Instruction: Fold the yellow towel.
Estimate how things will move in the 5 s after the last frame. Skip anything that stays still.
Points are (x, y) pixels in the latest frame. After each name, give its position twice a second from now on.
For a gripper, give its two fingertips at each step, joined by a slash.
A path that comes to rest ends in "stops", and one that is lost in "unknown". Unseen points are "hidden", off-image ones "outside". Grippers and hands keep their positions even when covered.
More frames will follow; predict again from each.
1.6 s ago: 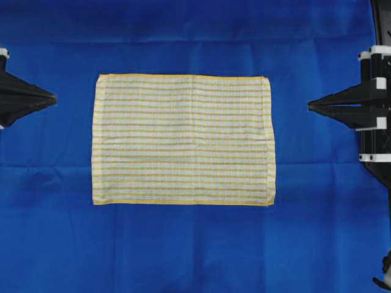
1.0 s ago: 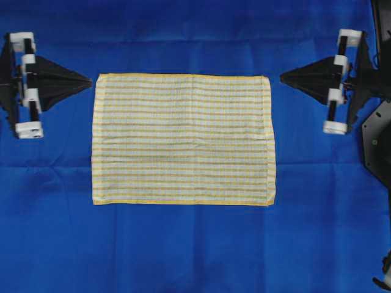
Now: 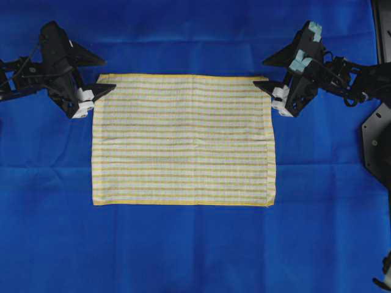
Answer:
yellow checked towel: (183, 139) (183, 137) (183, 136) (183, 136) (183, 145) (182, 160) (182, 167) stops
robot's left gripper: (102, 62)/(114, 88) (109, 73)/(111, 77) (107, 76)/(109, 79) (107, 72)/(108, 75) (110, 103)/(110, 107) (102, 154)/(102, 158) (103, 173)/(102, 177) (106, 164)/(104, 186) (107, 143)/(107, 173) (109, 113)/(112, 143) (110, 119)/(113, 146)
robot's right gripper: (254, 84)/(268, 61) (261, 79)/(264, 74) (260, 76)/(263, 72) (262, 72)/(265, 68) (264, 104)/(266, 100) (267, 156)/(268, 150) (268, 176)/(268, 170) (266, 185)/(266, 174) (263, 184)/(266, 150) (260, 144)/(271, 115) (259, 147)/(271, 120)

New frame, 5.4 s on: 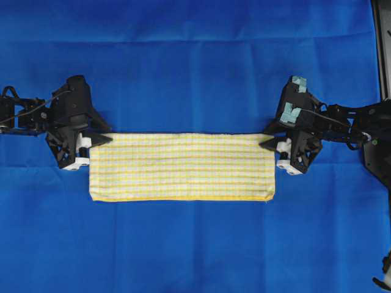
yellow checked towel: (182, 167) (182, 167) (183, 159) (184, 142) (190, 127) (201, 114) (212, 101) (218, 99) (220, 105) (221, 110) (216, 115)
robot's left gripper: (107, 129)/(108, 140) (106, 135)/(107, 138) (109, 128)/(109, 131) (103, 122)/(104, 126) (110, 147)/(110, 151) (142, 171)/(141, 174) (197, 181)/(196, 185) (222, 186)/(222, 190) (249, 192)/(248, 196) (234, 191)/(234, 195) (197, 186)/(196, 190)
robot's right gripper: (261, 145)/(267, 131) (263, 140)/(265, 136) (265, 133)/(267, 129) (271, 127)/(272, 122) (266, 80)/(268, 77) (252, 33)/(256, 29) (232, 5)/(236, 2) (224, 0)/outside (246, 7)/(250, 4) (238, 13)/(242, 9) (197, 17)/(200, 13)

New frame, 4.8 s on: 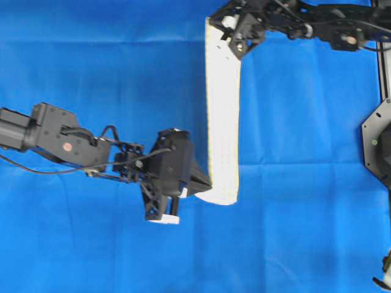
yellow checked towel: (222, 114) (205, 116) (196, 119) (191, 121) (191, 121) (191, 121) (191, 121) (191, 121) (190, 120) (190, 117) (190, 115)
robot's left gripper: (211, 187)/(210, 191) (184, 187)/(184, 191) (184, 184)/(183, 199) (144, 169)/(142, 188) (140, 134)/(140, 152) (143, 109)/(146, 127) (154, 80)/(158, 98) (158, 36)/(168, 57) (161, 29)/(171, 46) (168, 34)/(169, 37) (170, 25)/(172, 29)
robot's right gripper: (210, 16)/(213, 13) (190, 21)/(193, 18) (179, 32)/(188, 20) (189, 35)/(207, 11) (230, 68)/(245, 41) (238, 86)/(251, 57) (229, 73)/(244, 45) (214, 48)/(232, 27) (210, 44)/(228, 28) (217, 40)/(221, 36) (219, 34)/(223, 30)

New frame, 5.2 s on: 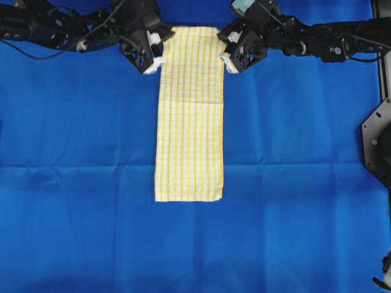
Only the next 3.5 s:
yellow checked towel: (190, 114) (190, 135) (190, 147) (189, 156) stops
robot's left gripper: (171, 32)/(173, 36) (167, 86)/(168, 90) (161, 150)/(161, 155) (160, 169)/(160, 174) (160, 174)/(159, 179) (156, 169)/(150, 201) (112, 141)/(107, 174) (58, 119)/(51, 152)
robot's right gripper: (219, 36)/(223, 33) (219, 89)/(222, 84) (222, 145)/(224, 139) (220, 165)/(221, 160) (218, 177)/(219, 171) (223, 192)/(228, 160) (270, 172)/(269, 137) (306, 163)/(301, 126)

